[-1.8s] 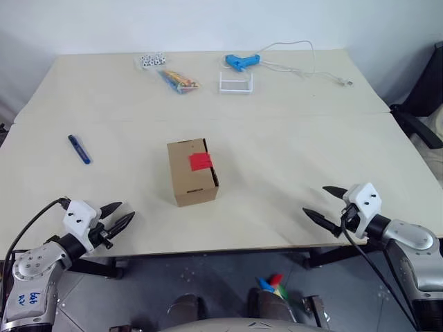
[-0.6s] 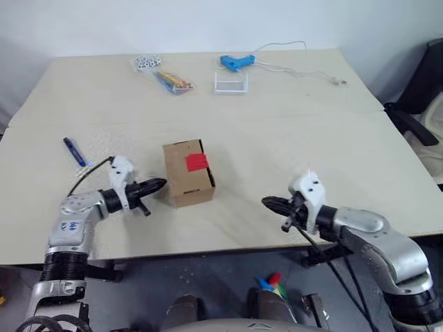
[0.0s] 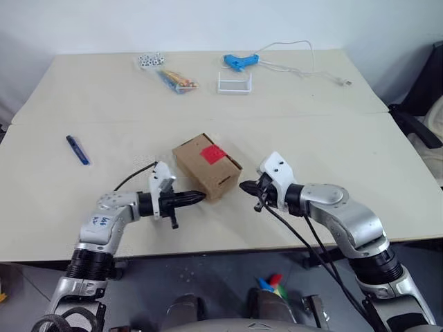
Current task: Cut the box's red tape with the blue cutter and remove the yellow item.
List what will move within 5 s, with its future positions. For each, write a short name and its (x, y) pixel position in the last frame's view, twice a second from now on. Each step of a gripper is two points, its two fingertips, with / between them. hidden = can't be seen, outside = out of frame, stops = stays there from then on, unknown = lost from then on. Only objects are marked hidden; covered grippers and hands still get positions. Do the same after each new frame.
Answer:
cardboard box with red tape: (207, 167) (210, 165) (210, 166) (210, 167) (224, 180) (241, 185) (249, 185) (252, 186) stops
blue cutter: (78, 150) (79, 149) (75, 150) (72, 151) (76, 150) (82, 147) (85, 145) (85, 145) (83, 145) (84, 144) hidden
left gripper: (204, 194)/(206, 196) (174, 165)/(176, 167) (180, 155)/(181, 158) (186, 146)/(187, 149) (196, 160)/(198, 163) (213, 165)/(214, 168) (222, 162)/(223, 165) (225, 161)/(226, 164) (205, 145)/(213, 151) (140, 117)/(155, 116) (84, 136)/(111, 128)
right gripper: (240, 183)/(239, 186) (254, 174)/(253, 176) (247, 176)/(246, 178) (240, 177)/(239, 180) (257, 188)/(256, 190) (274, 194)/(274, 197) (281, 197)/(280, 199) (289, 197)/(288, 199) (322, 183)/(311, 193) (311, 137)/(292, 164) (284, 129)/(270, 161)

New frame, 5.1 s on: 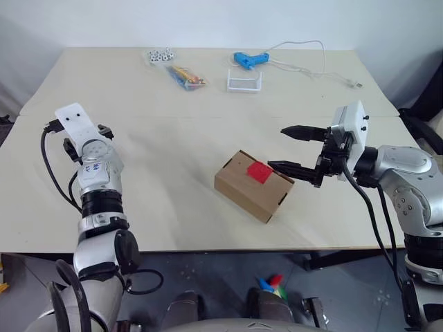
left gripper: (75, 142)/(104, 133) (73, 152)/(98, 142) (76, 152)/(98, 145) (77, 152)/(94, 146) (78, 152)/(85, 149) (75, 154)/(80, 151) (73, 152)/(91, 149) (74, 153)/(94, 148) (78, 151)/(95, 146) (77, 148)/(94, 144) (81, 148)/(92, 145)
right gripper: (280, 131)/(267, 163) (288, 137)/(274, 168) (289, 137)/(275, 168) (290, 134)/(275, 165) (290, 133)/(275, 163) stops

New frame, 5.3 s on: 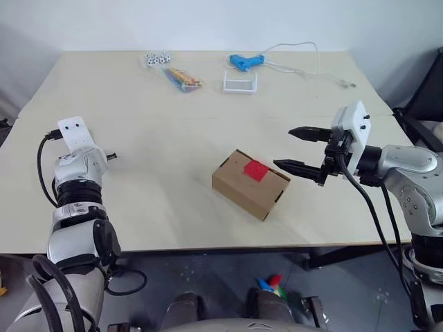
blue cutter: hidden hidden hidden (95, 144) (97, 144) (97, 144) (94, 146) (90, 148) (92, 152) (124, 174) (174, 209)
left gripper: (84, 149)/(90, 147) (82, 150)/(86, 150) (80, 151)/(88, 151) (77, 151)/(96, 152) (79, 151)/(98, 153) (82, 151)/(98, 153) (82, 153)/(94, 154) (82, 155)/(91, 156) (86, 159)/(92, 160) (116, 178)/(120, 181) (163, 207)/(163, 213)
right gripper: (288, 131)/(273, 161) (288, 131)/(273, 161) (288, 131)/(273, 160) (289, 130)/(274, 160) (289, 132)/(274, 162) (288, 132)/(274, 162) (288, 132)/(274, 162) (289, 130)/(274, 160) (289, 127)/(274, 157) (275, 133)/(264, 163) (245, 150)/(242, 177)

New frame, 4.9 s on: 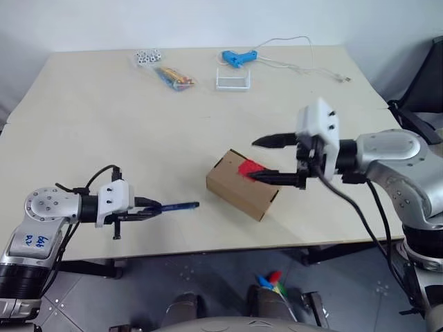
blue cutter: (172, 207) (180, 221) (182, 227) (181, 230) (181, 230) (183, 229) (181, 230) (180, 227) (172, 218) (169, 196) (171, 195)
left gripper: (162, 205)/(162, 210) (171, 217)/(170, 223) (174, 223)/(173, 229) (174, 226)/(173, 232) (173, 227)/(172, 233) (175, 225)/(174, 232) (174, 225)/(173, 232) (173, 222)/(173, 229) (172, 214)/(172, 221) (148, 164)/(153, 171) (144, 174)/(148, 181)
right gripper: (251, 144)/(246, 174) (216, 197)/(215, 207) (203, 223)/(204, 227) (201, 228)/(204, 233) (185, 227)/(188, 232) (176, 226)/(179, 231) (176, 227)/(179, 232) (173, 222)/(174, 227) (188, 207)/(189, 210) (210, 143)/(203, 159) (221, 125)/(205, 151)

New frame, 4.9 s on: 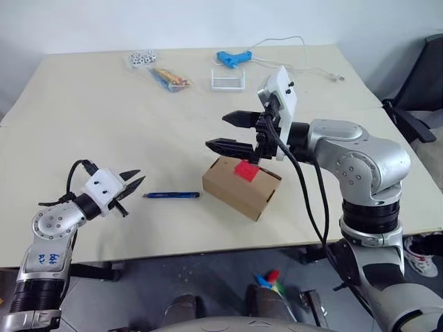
blue cutter: (172, 195) (170, 196) (172, 193) (174, 191) (174, 190) (173, 192) (170, 196) (173, 193) (175, 190) (177, 187) (176, 186)
left gripper: (141, 170)/(145, 176) (158, 191)/(160, 197) (160, 191)/(161, 201) (161, 184)/(162, 202) (170, 173)/(170, 190) (169, 174)/(168, 192) (165, 182)/(165, 199) (169, 179)/(168, 196) (173, 176)/(172, 193) (176, 174)/(174, 191) (173, 176)/(172, 189)
right gripper: (222, 118)/(206, 143) (215, 151)/(204, 181) (215, 155)/(204, 184) (215, 157)/(204, 187) (217, 158)/(204, 188) (219, 162)/(207, 192) (219, 161)/(207, 191) (220, 162)/(206, 192) stops

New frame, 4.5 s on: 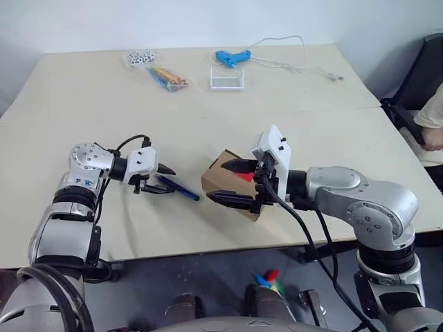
blue cutter: (177, 187) (176, 186) (176, 184) (175, 180) (183, 162) (190, 144) (197, 134) (198, 134) (198, 133) (199, 132) (200, 130)
left gripper: (176, 174)/(174, 191) (173, 176)/(172, 189) (169, 178)/(169, 186) (168, 178)/(167, 183) (171, 162)/(172, 166) (174, 145)/(176, 150) (180, 135)/(183, 141) (182, 134)/(185, 140) (183, 133)/(186, 139) (180, 130)/(186, 139) (158, 116)/(177, 137)
right gripper: (221, 165)/(206, 194) (222, 165)/(208, 194) (223, 164)/(209, 193) (222, 160)/(211, 187) (216, 143)/(214, 166) (209, 127)/(218, 144) (204, 121)/(219, 135) (203, 123)/(214, 134) (203, 125)/(210, 133) (203, 127)/(208, 132) (210, 126)/(212, 131)

